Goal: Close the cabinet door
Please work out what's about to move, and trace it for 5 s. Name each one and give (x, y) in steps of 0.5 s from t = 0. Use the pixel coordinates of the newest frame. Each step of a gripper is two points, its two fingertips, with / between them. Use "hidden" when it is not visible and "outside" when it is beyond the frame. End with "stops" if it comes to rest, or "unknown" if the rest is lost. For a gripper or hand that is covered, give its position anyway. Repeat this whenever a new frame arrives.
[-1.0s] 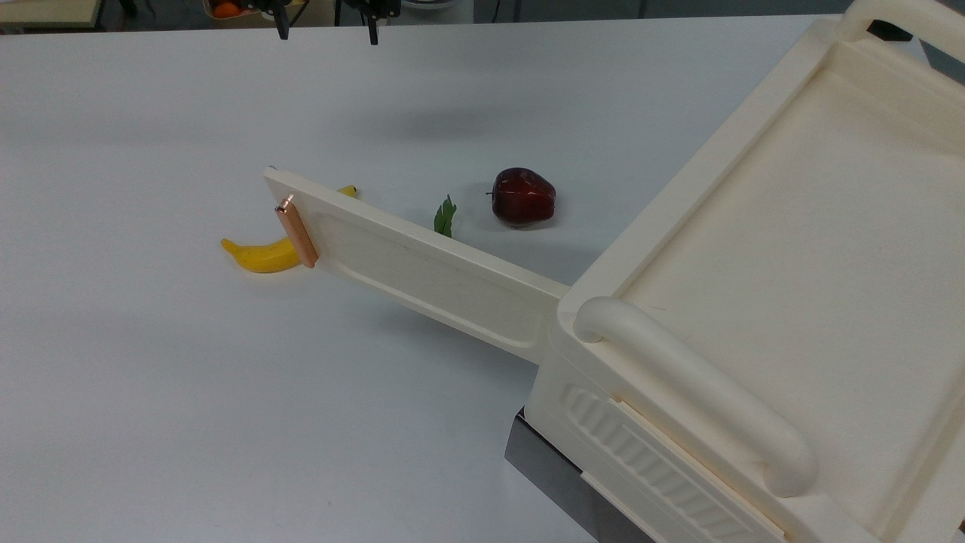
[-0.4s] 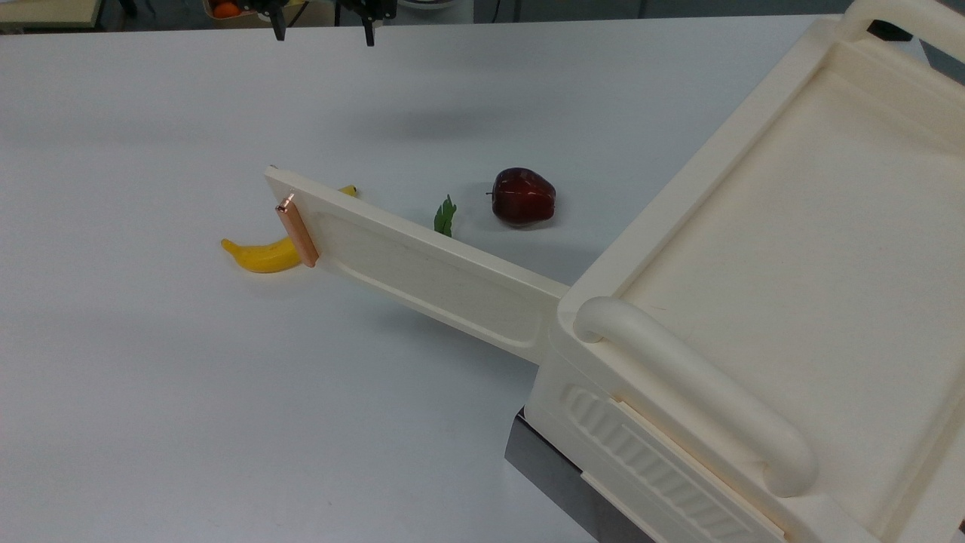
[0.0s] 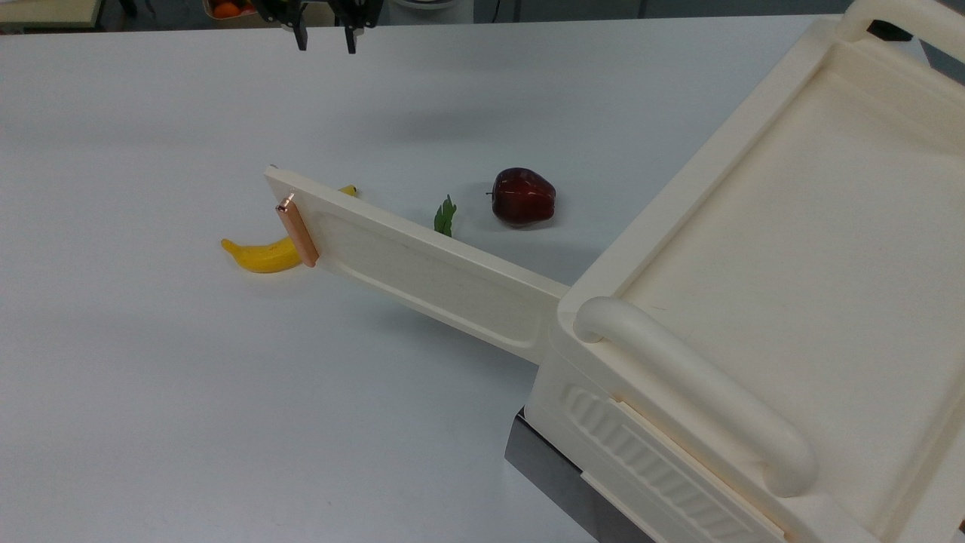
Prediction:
cream cabinet door with copper handle: (421, 270) (421, 270) (421, 270) (421, 270) (421, 270) (422, 269) (451, 242) (478, 226) (552, 205) (640, 206) (663, 213)
gripper: (304, 51)/(349, 53) (326, 55)/(327, 55) (310, 73)/(310, 74) (247, 78)/(249, 78) (263, 191)/(264, 191) (296, 216)/(297, 216) (331, 162)/(331, 162) (391, 121)/(392, 121) (512, 114)/(513, 114) (675, 77)/(676, 77) (683, 75)/(684, 75)

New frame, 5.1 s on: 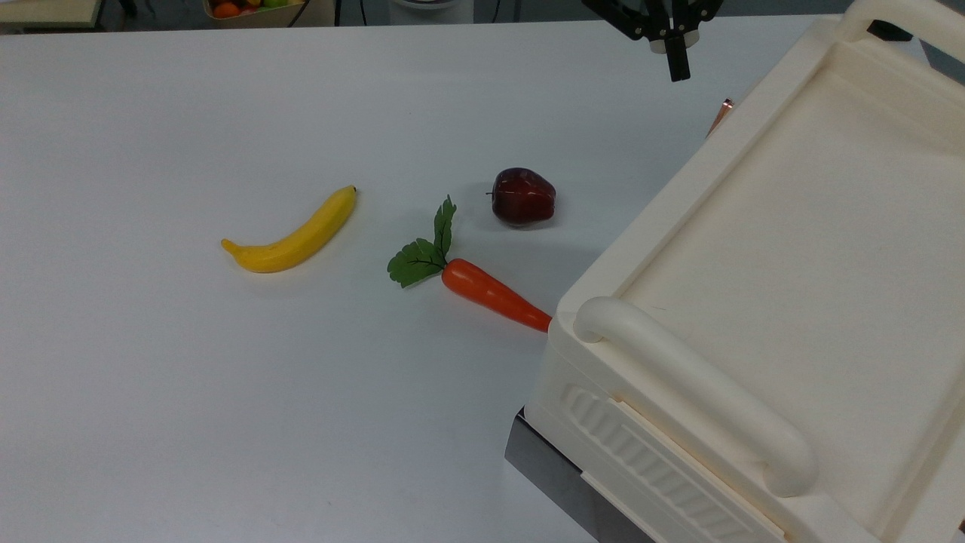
gripper: (682, 77)/(682, 77) (710, 96)/(711, 96) (722, 122)/(723, 121) (730, 123)/(731, 122) (729, 124)/(730, 124) (729, 132)/(730, 132) (729, 131)/(730, 131) (739, 117)/(740, 116) (736, 113)/(737, 113) (561, 123)/(562, 123) (399, 80)/(400, 80)

